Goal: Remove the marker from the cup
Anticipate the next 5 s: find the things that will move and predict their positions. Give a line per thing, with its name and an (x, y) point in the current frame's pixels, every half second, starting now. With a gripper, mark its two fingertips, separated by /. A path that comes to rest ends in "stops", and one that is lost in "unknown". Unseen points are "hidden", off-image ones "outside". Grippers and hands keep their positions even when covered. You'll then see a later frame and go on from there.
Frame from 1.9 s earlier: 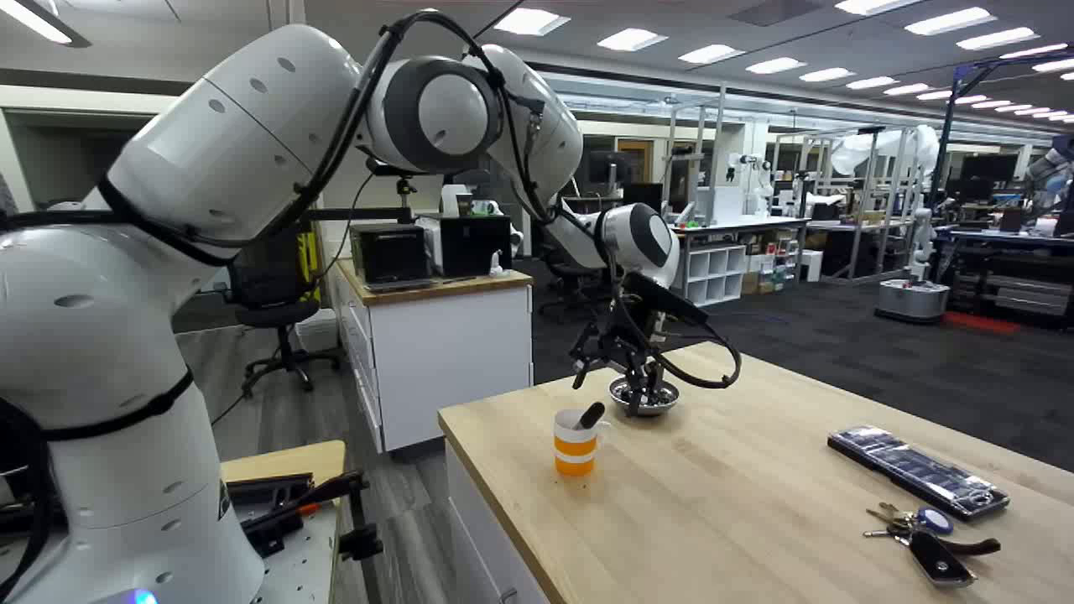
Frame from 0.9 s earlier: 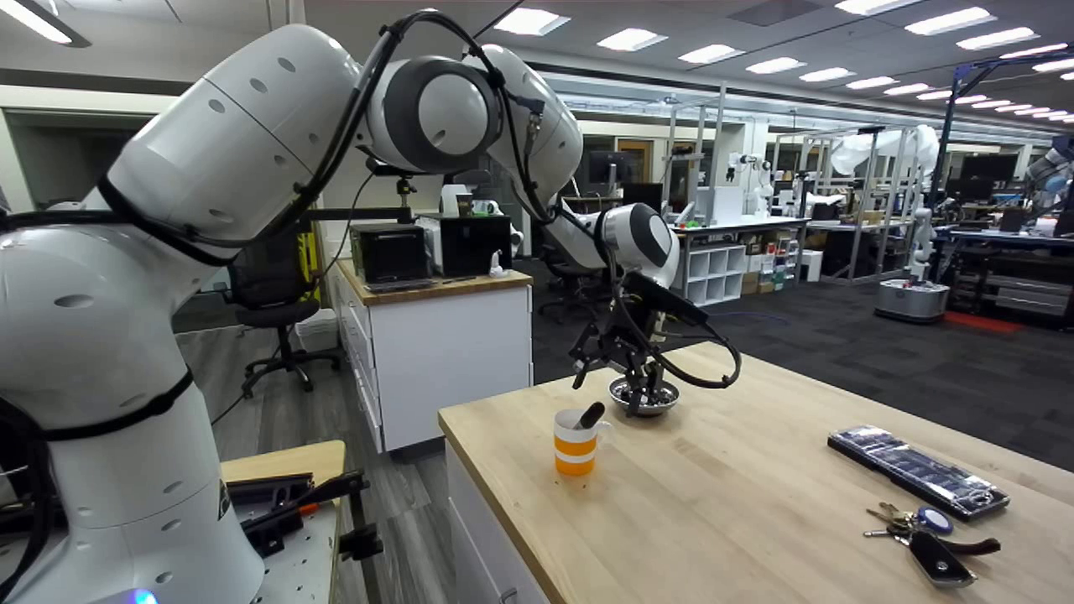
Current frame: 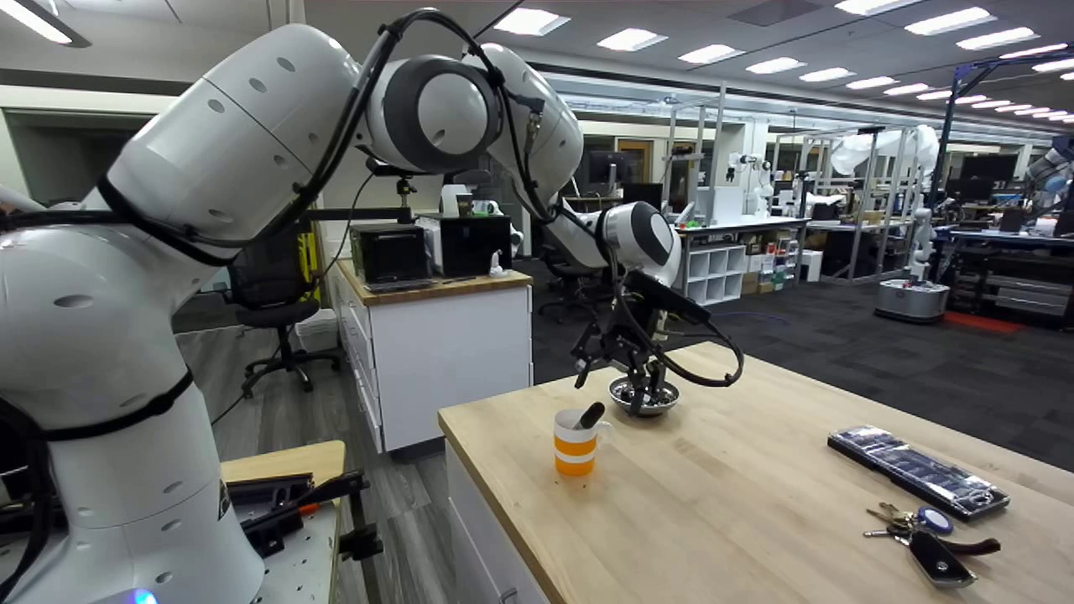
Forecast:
gripper: (632, 415)/(582, 389) (651, 403)/(597, 379) (674, 384)/(615, 364) (659, 381)/(605, 363) (625, 386)/(584, 369) (597, 403)/(573, 382) (591, 413)/(573, 388) (593, 412)/(575, 387) (593, 415)/(574, 390) (608, 419)/(582, 395) (620, 432)/(588, 406)

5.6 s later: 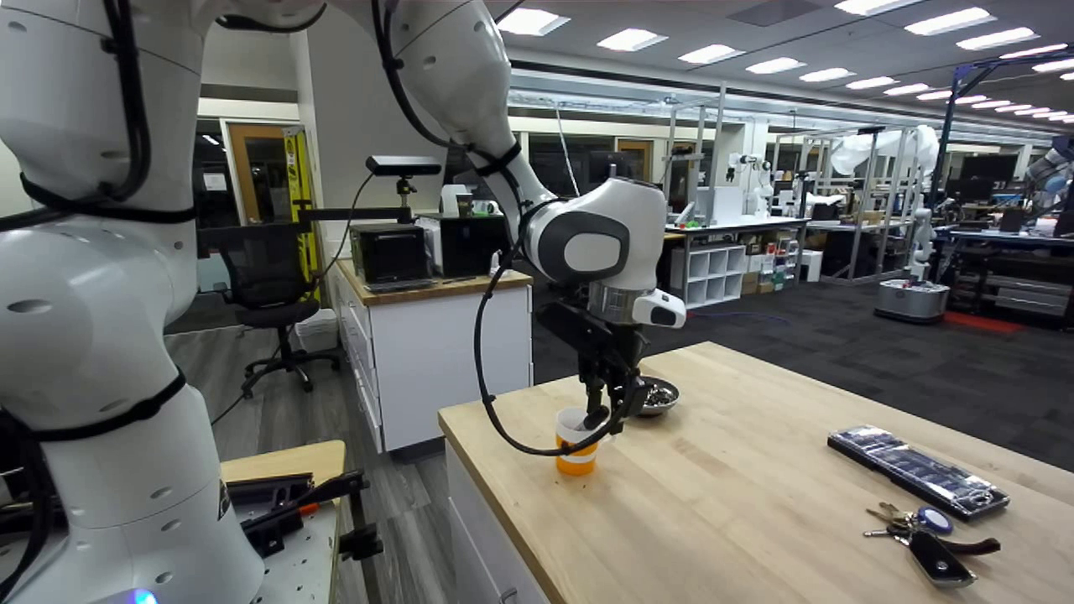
orange and white striped mug: (577, 443) (566, 448) (566, 448) (566, 448) (566, 448) (566, 448) (566, 448) (568, 454) (569, 462) stops
gripper: (616, 431)/(594, 413) (602, 418)/(585, 404) (597, 418)/(564, 391) (593, 420)/(557, 391) (594, 423)/(556, 394) (603, 423)/(563, 397) (611, 430)/(569, 404) (606, 430)/(580, 414) (599, 424)/(588, 417) (591, 414)/(580, 408) (595, 382)/(583, 376)

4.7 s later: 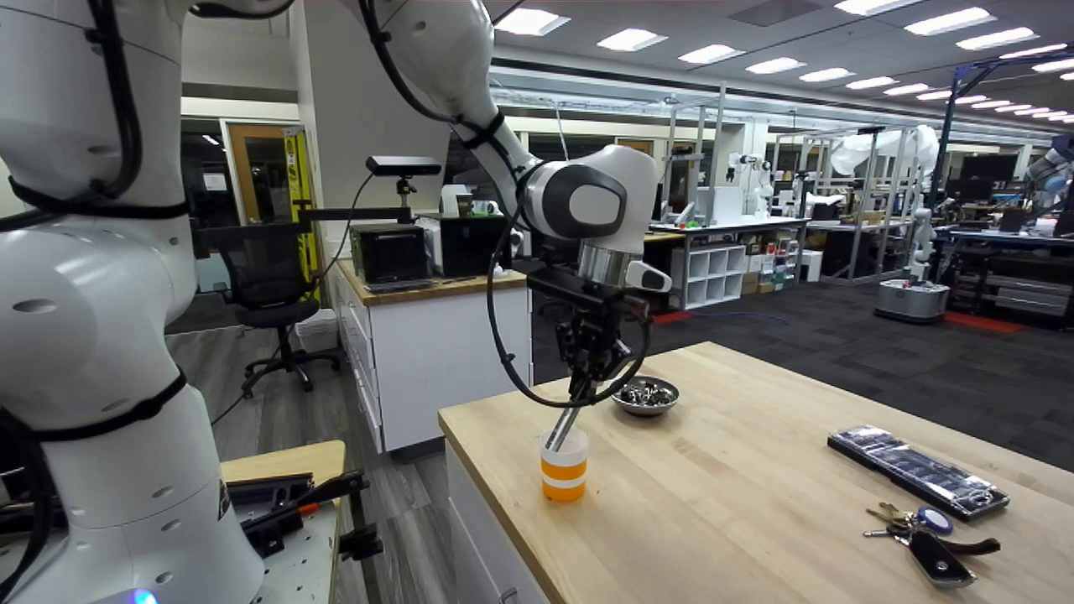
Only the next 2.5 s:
grey marker with black cap: (567, 419) (594, 415) (621, 411) (631, 445) (641, 480) (651, 512)
gripper: (588, 399)/(577, 393) (611, 372)/(598, 368) (644, 385)/(629, 381) (656, 434)/(641, 428) (669, 466)/(654, 460) (678, 482)/(650, 470)

